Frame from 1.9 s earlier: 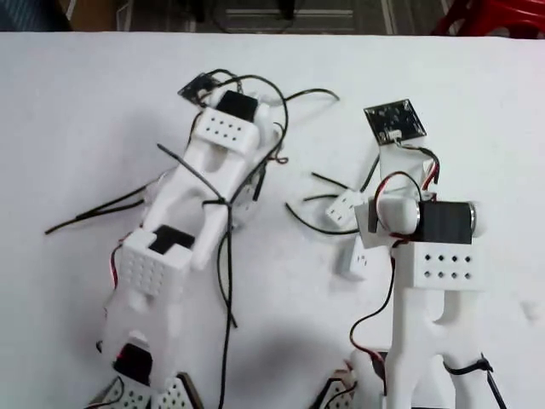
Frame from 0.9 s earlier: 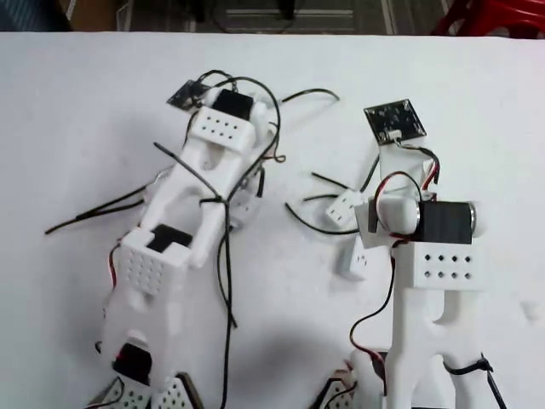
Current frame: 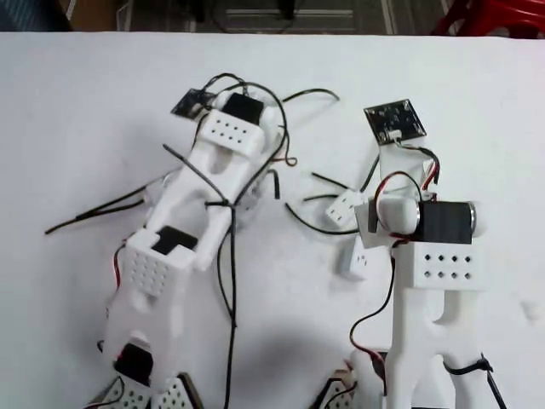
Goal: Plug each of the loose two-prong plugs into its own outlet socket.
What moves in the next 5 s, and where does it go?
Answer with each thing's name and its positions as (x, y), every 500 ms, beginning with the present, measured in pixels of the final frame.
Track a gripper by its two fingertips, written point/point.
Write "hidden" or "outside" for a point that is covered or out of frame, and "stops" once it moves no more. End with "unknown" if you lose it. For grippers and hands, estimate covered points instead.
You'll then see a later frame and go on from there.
white outlet socket with black cord: (244, 201) (243, 202) (243, 203) (242, 204) (241, 206) (227, 215) (217, 221) (216, 226) hidden hidden hidden
white two-prong plug with black cord: (253, 189) (251, 190) (251, 190) (251, 192) (250, 194) (245, 208) (239, 220) (232, 230) hidden hidden hidden
left gripper: (244, 185)/(256, 193) (243, 186)/(255, 193) (242, 186)/(255, 194) (241, 188)/(255, 196) (233, 173)/(255, 179) (232, 186)/(256, 201) (232, 209)/(253, 233) (227, 222)/(246, 249) (241, 182)/(258, 201) (245, 140)/(262, 150) (244, 123)/(262, 132)
right gripper: (380, 230)/(392, 230) (379, 232)/(390, 232) (378, 234)/(390, 234) (378, 236)/(390, 236) (377, 237)/(389, 236) (377, 237)/(389, 236) (377, 237)/(389, 237) (379, 240)/(391, 239) (401, 239)/(413, 240) (430, 246)/(442, 247) (446, 251)/(458, 252)

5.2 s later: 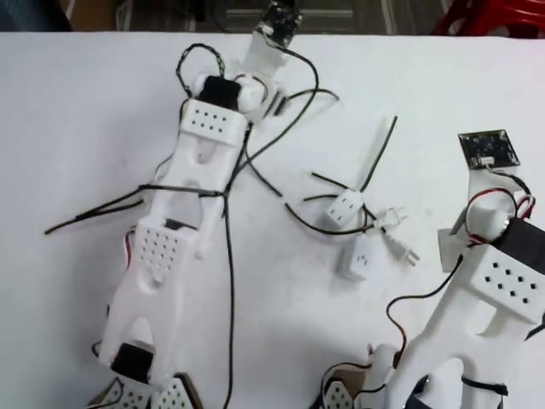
white outlet socket with black cord: (165, 191) (165, 191) (165, 191) (165, 191) (165, 191) (160, 192) (154, 195) hidden (203, 254) stops
left gripper: (244, 124)/(261, 134) (251, 128)/(267, 144) (175, 107)/(200, 115) (164, 144)/(185, 162) (166, 174)/(182, 201) (161, 179)/(172, 203) (156, 183)/(167, 206) (166, 209)/(180, 231) (192, 235)/(213, 251) (199, 239)/(223, 251) (195, 241)/(219, 255)
right gripper: (448, 251)/(460, 252) (448, 251)/(460, 252) (448, 251)/(460, 252) (432, 269)/(444, 271) (423, 274)/(435, 277) (417, 280)/(429, 283) (413, 282)/(425, 284) (412, 281)/(424, 284) stops

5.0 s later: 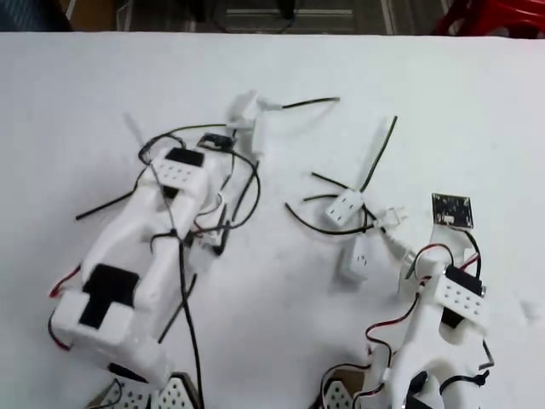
white outlet socket with black cord: (203, 254) (195, 254) (196, 254) (197, 254) (197, 257) (200, 259) hidden (196, 259) (197, 260) (206, 262) (217, 264)
left gripper: (195, 241)/(219, 255) (195, 242)/(221, 258) (189, 237)/(213, 257) (187, 236)/(210, 259) (196, 250)/(222, 272) (207, 263)/(229, 286) (220, 288)/(239, 311) (202, 269)/(220, 289) (207, 277)/(226, 297) (190, 249)/(211, 271) (168, 212)/(190, 235)

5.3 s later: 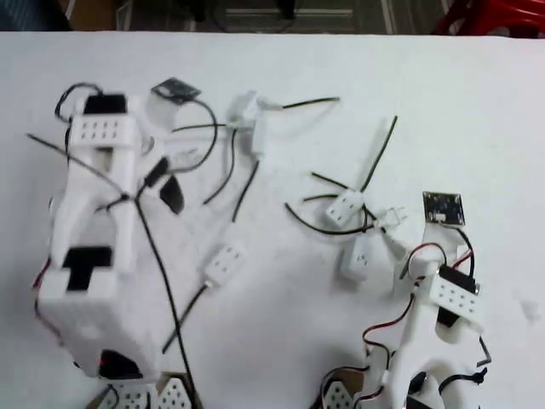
white two-prong plug with black cord: (183, 162) (183, 162) (181, 160) (181, 159) (183, 160) (179, 182) (170, 216) (162, 251) stops
left gripper: (154, 189)/(178, 214) (158, 171)/(171, 194) (163, 163)/(171, 185) (170, 159)/(179, 179) (175, 160)/(184, 177) (168, 179)/(177, 199) (153, 212)/(163, 236) (138, 244)/(150, 273) (146, 241)/(159, 270) (163, 241)/(174, 269) (158, 240)/(167, 265)

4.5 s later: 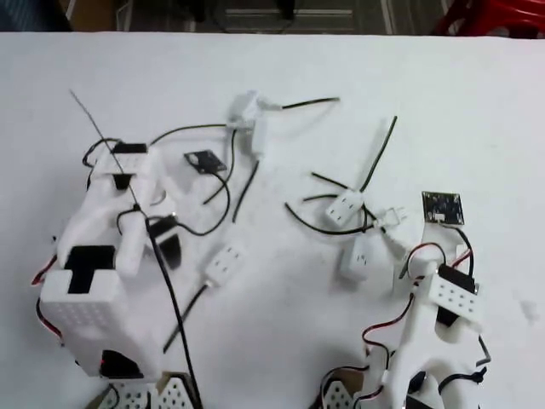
left gripper: (163, 241)/(174, 269) (158, 240)/(167, 265) (153, 238)/(160, 260) (152, 242)/(158, 266) (153, 246)/(160, 278) (155, 247)/(162, 278) (158, 248)/(163, 274) (159, 249)/(163, 271) (170, 243)/(177, 262) (184, 237)/(195, 251) (205, 217)/(220, 227)

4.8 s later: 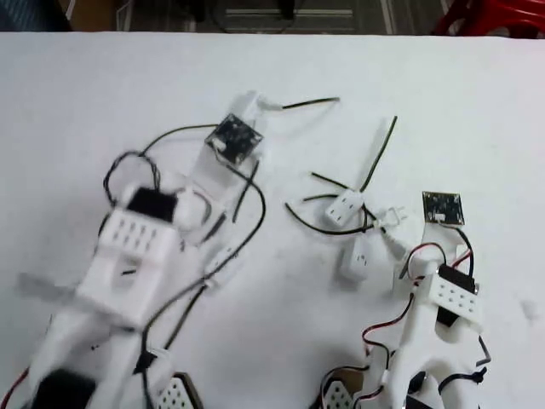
white two-prong plug with black cord: hidden (235, 192) (242, 196) (251, 201) (254, 202) hidden (262, 197) stops
left gripper: (192, 233)/(205, 245) (223, 193)/(241, 201) (237, 188)/(256, 194) (246, 191)/(266, 197) (250, 193)/(269, 199) (250, 193)/(269, 199) stops
right gripper: (403, 282)/(415, 285) (403, 282)/(415, 285) (391, 270)/(404, 270) (376, 255)/(390, 251) (276, 271)/(284, 259) (247, 244)/(255, 233) (286, 214)/(295, 205) (292, 210)/(301, 201) (279, 218)/(287, 208) (301, 205)/(310, 197) (277, 220)/(286, 210)

